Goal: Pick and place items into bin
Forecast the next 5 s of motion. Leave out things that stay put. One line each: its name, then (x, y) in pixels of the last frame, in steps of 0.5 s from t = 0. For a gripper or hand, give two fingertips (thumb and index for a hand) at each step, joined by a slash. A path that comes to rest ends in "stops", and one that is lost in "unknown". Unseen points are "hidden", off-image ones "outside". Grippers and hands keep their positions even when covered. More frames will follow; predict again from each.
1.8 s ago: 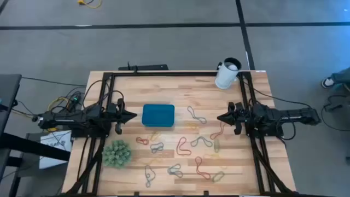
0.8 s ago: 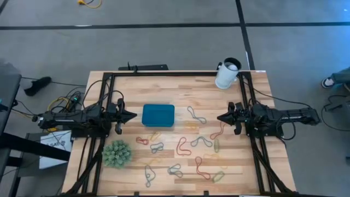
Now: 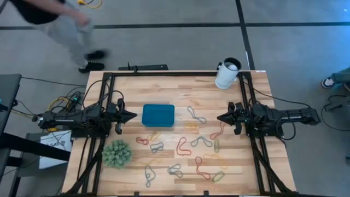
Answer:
hand on the right: (89, 20)/(87, 25) outside (171, 32)/(167, 36) (243, 23)/(240, 27) (273, 31)/(273, 35) (288, 40)/(290, 44) (297, 41)/(299, 44) (290, 48)/(290, 53) (279, 44)/(280, 49) (268, 40)/(270, 45) (265, 57)/(267, 61)

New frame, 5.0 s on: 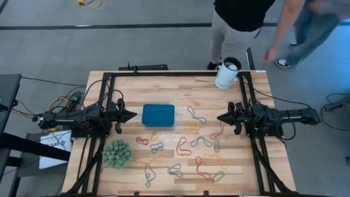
hand on the right: (265, 57)/(267, 61) outside (254, 16)/(255, 20) outside outside outside (261, 27)/(262, 31) outside outside outside outside
hand on the left: outside (210, 7)/(208, 10) (193, 20)/(188, 24) (185, 26)/(180, 30) (182, 27)/(178, 32) (198, 17)/(193, 22) (199, 28)/(195, 32) (188, 30)/(185, 34) (178, 30)/(175, 34) (170, 27)/(168, 31) (149, 19)/(147, 23)
robot's left gripper: (137, 114)/(137, 114) (137, 111)/(137, 111) (133, 106)/(133, 106) (138, 110)/(138, 110) (136, 106)/(136, 106) (135, 103)/(135, 103) (137, 105)/(137, 105) (138, 100)/(138, 100) (142, 104)/(142, 104) (146, 105)/(146, 105) (148, 106)/(149, 107)
robot's right gripper: (217, 118)/(217, 118) (217, 116)/(217, 116) (220, 108)/(220, 108) (209, 114)/(209, 113) (204, 118)/(204, 118) (200, 122)/(200, 122) (198, 117)/(198, 116) (202, 117)/(202, 116) (197, 120)/(197, 117) stops

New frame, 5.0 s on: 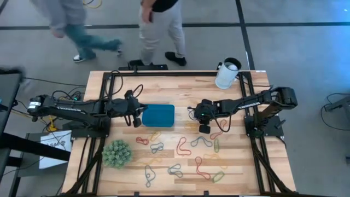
blue rubber band: (196, 115) (196, 115) (195, 115) (195, 115) (180, 116) (167, 116) (162, 115) hidden hidden (165, 116) (165, 116)
hand on the left: (149, 19)/(147, 23) (110, 13)/(108, 17) outside outside outside outside outside outside outside outside outside
robot's left gripper: (148, 106)/(149, 107) (148, 104)/(149, 109) (148, 104)/(149, 109) (148, 104)/(149, 109) (143, 94)/(146, 98) (140, 93)/(143, 96) (139, 95)/(142, 98) (139, 94)/(142, 98) (141, 97)/(143, 101) (146, 113)/(147, 117) (146, 114)/(146, 118)
robot's right gripper: (198, 120)/(198, 117) (196, 119)/(197, 116) (197, 119)/(197, 118) (194, 117)/(195, 117) (176, 110)/(176, 110) (164, 118)/(164, 118) (169, 115)/(169, 115) (169, 118)/(169, 115) (172, 117)/(172, 113) (207, 126)/(207, 122) (206, 136)/(207, 133)

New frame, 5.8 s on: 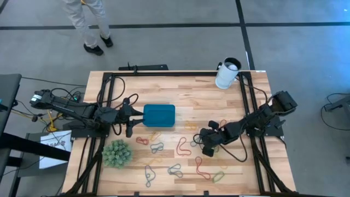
blue rubber band: (201, 142) (196, 141) (184, 130) (169, 115) stops
robot's left gripper: (145, 114)/(146, 119) (145, 115)/(146, 119) (145, 111)/(146, 116) (144, 108)/(145, 112) (143, 108)/(145, 113) (143, 108)/(145, 113) (146, 118)/(147, 122) (157, 134)/(157, 139) (162, 147)/(162, 151) (161, 144)/(161, 149) (159, 145)/(159, 147)
robot's right gripper: (202, 140)/(203, 137) (199, 139)/(199, 139) (177, 123)/(177, 123) (165, 114)/(165, 114) (170, 114)/(170, 114) (170, 114)/(171, 112) (167, 116)/(168, 114) (175, 113)/(175, 110) (182, 112)/(182, 108) (183, 114)/(183, 111) (183, 114)/(183, 111)

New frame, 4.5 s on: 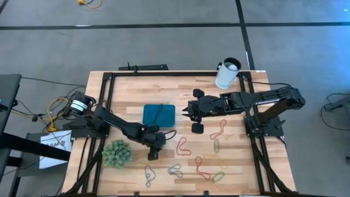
blue rubber band: (157, 148) (157, 148) hidden hidden hidden hidden hidden hidden (165, 118) stops
robot's left gripper: (161, 144)/(161, 149) (159, 145)/(159, 147) (167, 144)/(167, 144) (166, 115)/(166, 115) (169, 115)/(169, 115) (169, 118)/(169, 119) (167, 114)/(167, 117) (161, 103)/(162, 107) (156, 134)/(156, 139) (150, 162)/(149, 167) (147, 169)/(146, 173)
robot's right gripper: (183, 114)/(183, 111) (183, 114)/(183, 111) (183, 115)/(184, 112) (187, 126)/(188, 123) (190, 127)/(191, 124) (190, 127)/(191, 124) (191, 125)/(192, 122) (202, 121)/(203, 118) (198, 145)/(198, 142) (186, 151)/(186, 148) (176, 162)/(175, 159)

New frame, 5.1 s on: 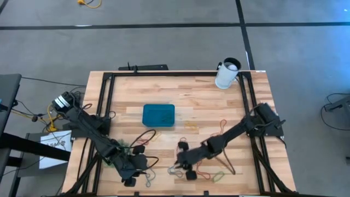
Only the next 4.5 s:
blue rubber band: (175, 171) (175, 171) (174, 170) (173, 147) (171, 124) (167, 115) hidden hidden hidden hidden
robot's right gripper: (175, 167)/(174, 165) (171, 170)/(171, 167) (173, 168)/(173, 165) (169, 160)/(169, 160) (165, 118)/(165, 118) (166, 111)/(166, 111) (167, 114)/(167, 114) (169, 119)/(169, 118) (168, 119)/(169, 116) (173, 124)/(174, 120)

